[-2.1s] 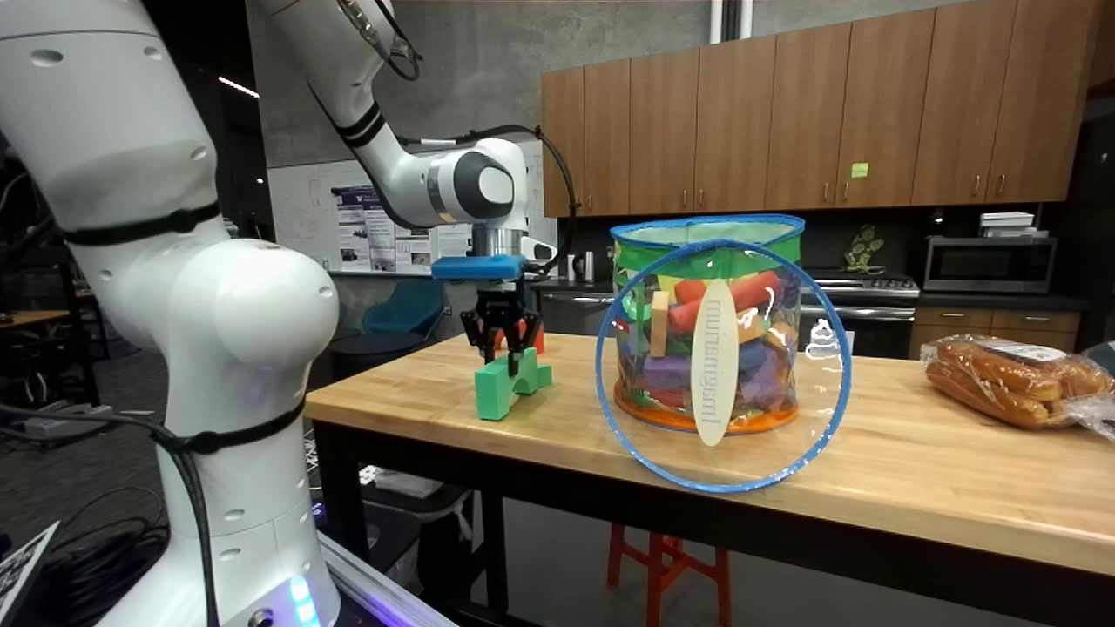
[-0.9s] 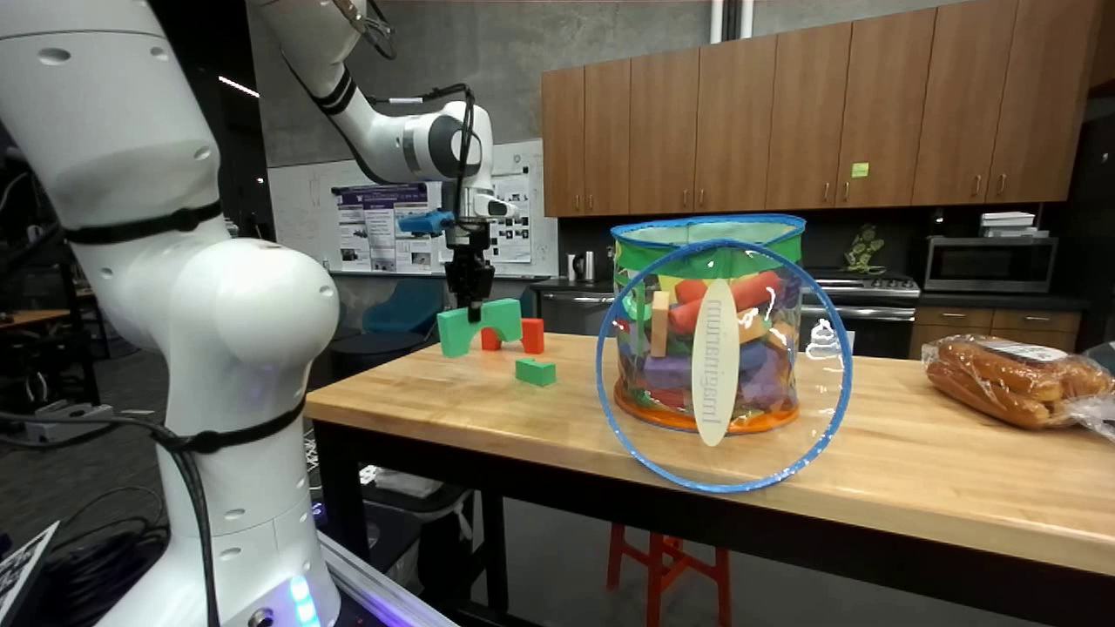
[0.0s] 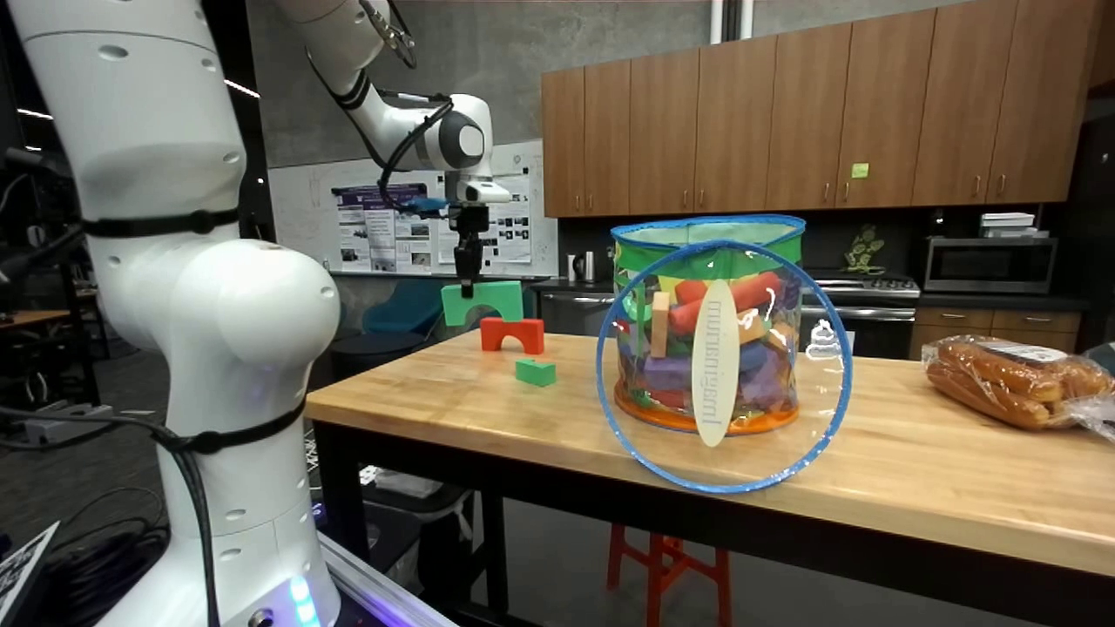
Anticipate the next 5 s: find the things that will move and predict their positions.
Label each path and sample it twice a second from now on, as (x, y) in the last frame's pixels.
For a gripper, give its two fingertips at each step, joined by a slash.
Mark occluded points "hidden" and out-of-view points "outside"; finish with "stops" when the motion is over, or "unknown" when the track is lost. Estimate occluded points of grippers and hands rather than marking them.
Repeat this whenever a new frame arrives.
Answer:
large green arch block: (483, 303) (490, 301) (497, 300) (504, 301) stops
gripper: (468, 298)/(472, 294) (467, 295)/(474, 291) (483, 292)/(490, 288) (491, 296)/(497, 292) stops

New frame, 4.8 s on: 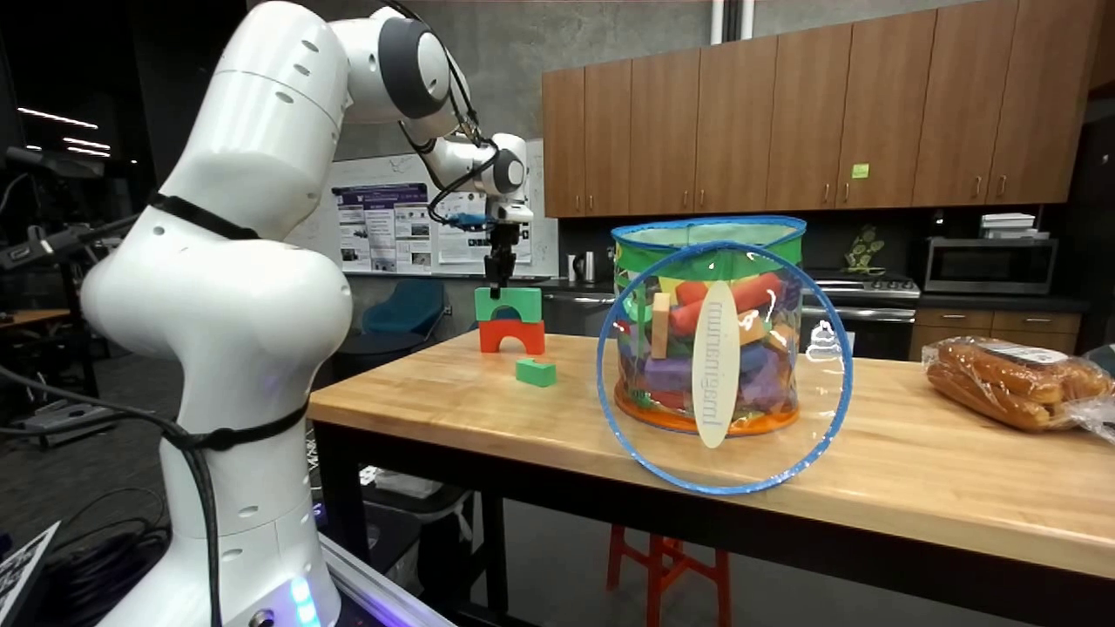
gripper: (495, 297)/(501, 295) (493, 297)/(503, 293) (493, 290)/(504, 284) (494, 279)/(505, 272) (499, 281)/(511, 272) (501, 293)/(516, 283) (495, 318)/(514, 307) (495, 342)/(511, 333) (506, 344)/(510, 342) (514, 351)/(514, 351) (525, 354)/(525, 354)

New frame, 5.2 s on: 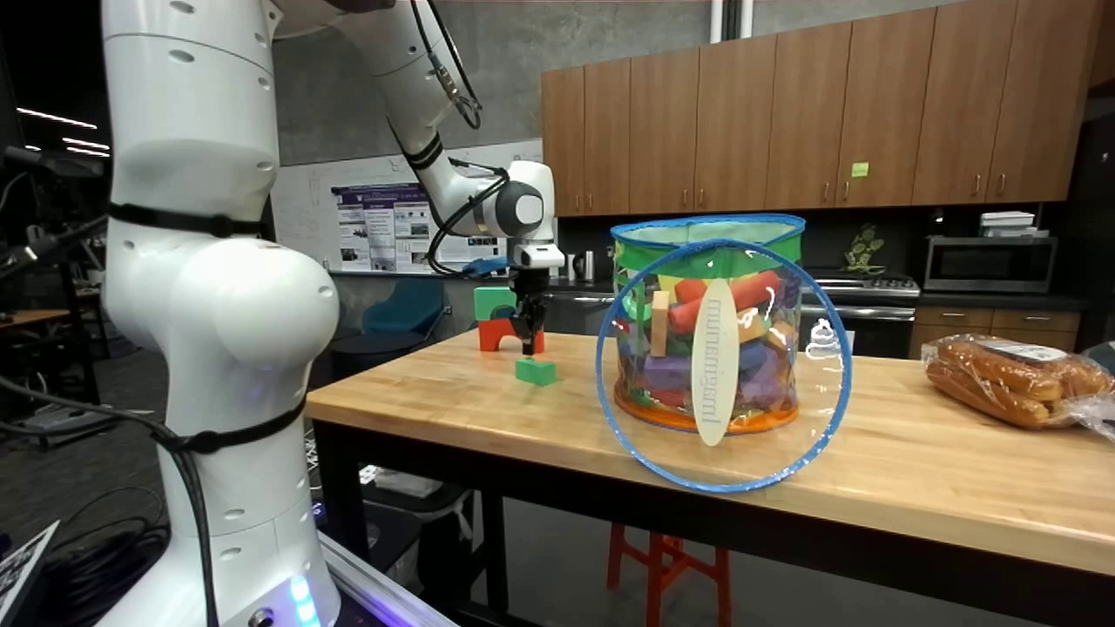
small green arch block: (535, 373) (538, 370) (540, 364) (544, 367) (544, 367) (544, 367) (544, 367) (544, 367) (544, 367) (542, 359) (533, 334)
gripper: (529, 356)/(529, 355) (532, 358)/(533, 357) (537, 357)/(537, 357) (536, 365)/(536, 365) (539, 348)/(541, 345) (536, 347)/(542, 338) (533, 349)/(542, 336) (528, 363)/(537, 350) (528, 372)/(533, 366) (527, 363)/(531, 357) (518, 339)/(520, 333)

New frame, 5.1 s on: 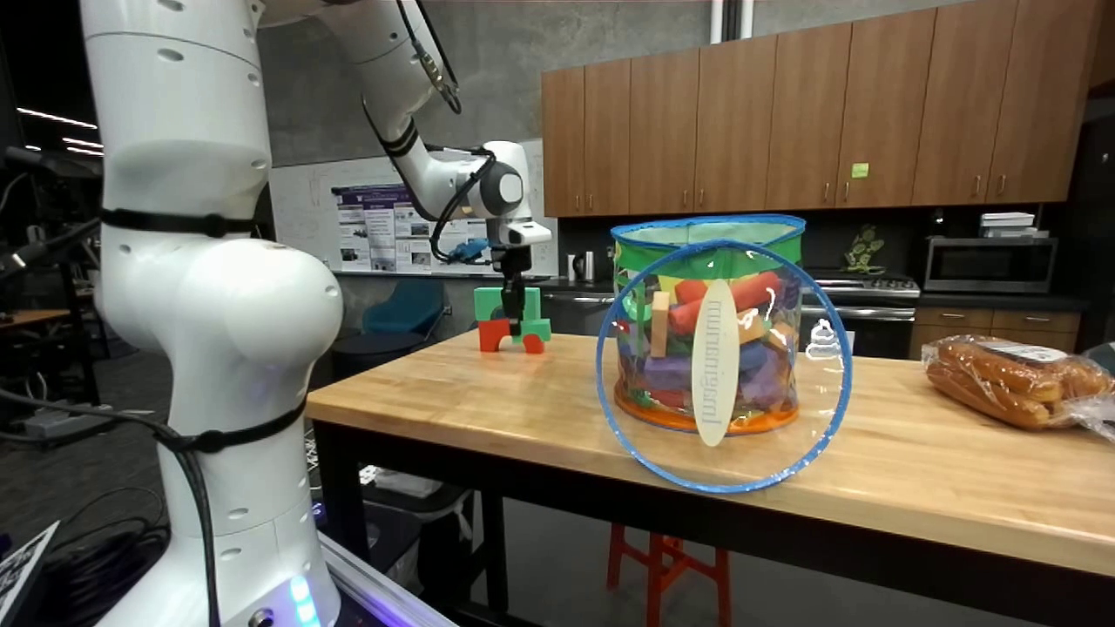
small green arch block: (531, 331) (524, 308) (516, 285) (505, 271) (499, 263) (497, 266) (498, 270) (500, 273) (502, 277) stops
gripper: (516, 335)/(518, 330) (509, 307)/(512, 302) (501, 289)/(503, 285) (490, 273)/(491, 270) (486, 265)/(487, 263) (482, 268)/(483, 266) (484, 270)/(486, 268) (486, 272)/(489, 270) (489, 277)/(493, 275) stops

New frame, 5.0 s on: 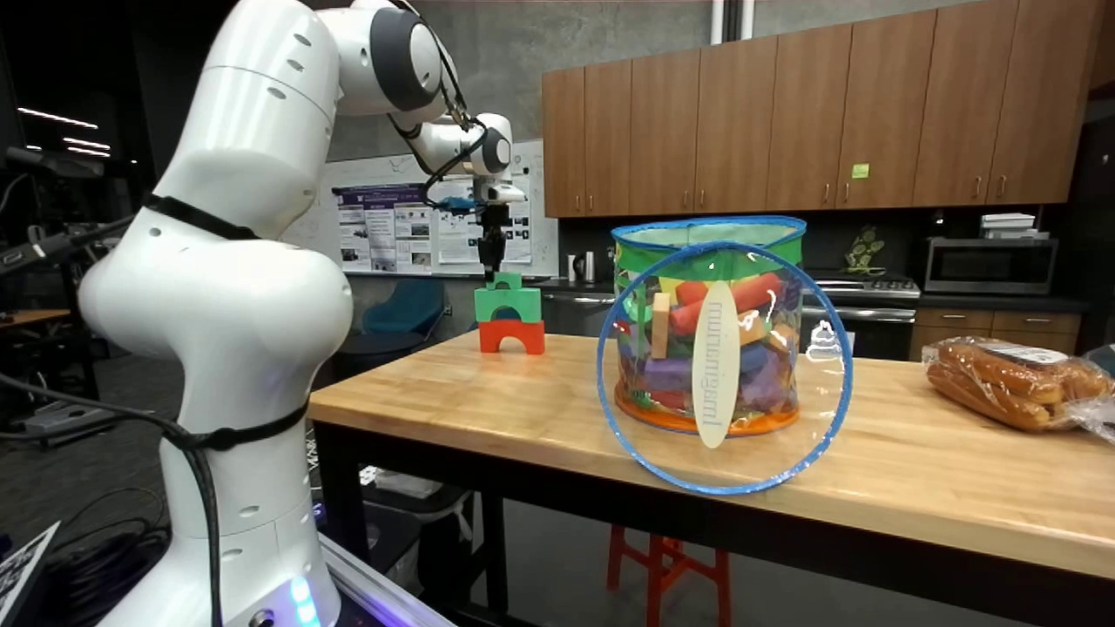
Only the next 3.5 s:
gripper: (489, 281)/(495, 278) (487, 276)/(496, 271) (484, 268)/(493, 263) (483, 260)/(484, 256) (481, 254)/(470, 252) (476, 250)/(456, 250) (467, 249)/(439, 251) (453, 252)/(421, 255)

